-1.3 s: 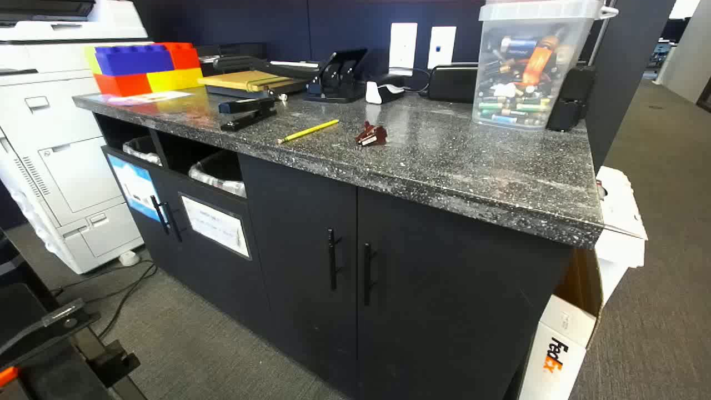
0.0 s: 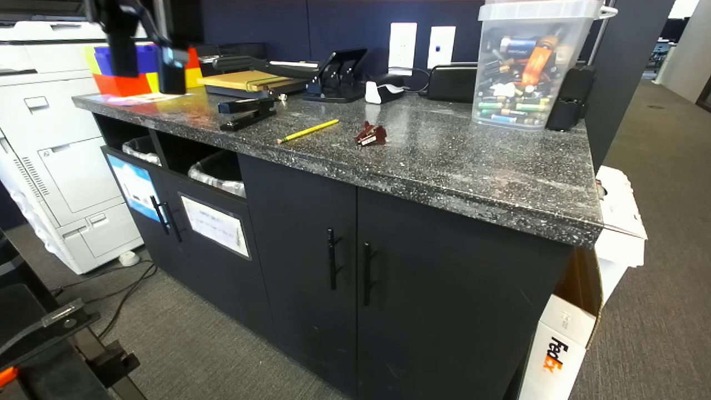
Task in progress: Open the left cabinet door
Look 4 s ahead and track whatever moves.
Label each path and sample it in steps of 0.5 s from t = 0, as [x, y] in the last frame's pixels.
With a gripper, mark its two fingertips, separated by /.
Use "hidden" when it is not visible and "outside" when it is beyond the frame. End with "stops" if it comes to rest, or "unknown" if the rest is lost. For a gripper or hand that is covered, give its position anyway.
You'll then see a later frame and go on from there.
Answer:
black cabinet door: [308, 270] [308, 270] [308, 270] [308, 270] [308, 270] [307, 271] [305, 272] [286, 284] [280, 285]
gripper: [174, 94]/[131, 79] [294, 226]/[256, 203] [323, 280]/[291, 253] [329, 267]/[300, 239] [341, 252]/[315, 230] [343, 253]/[333, 245] [336, 258]/[331, 254] [293, 280]/[290, 277] [285, 288]/[277, 277]

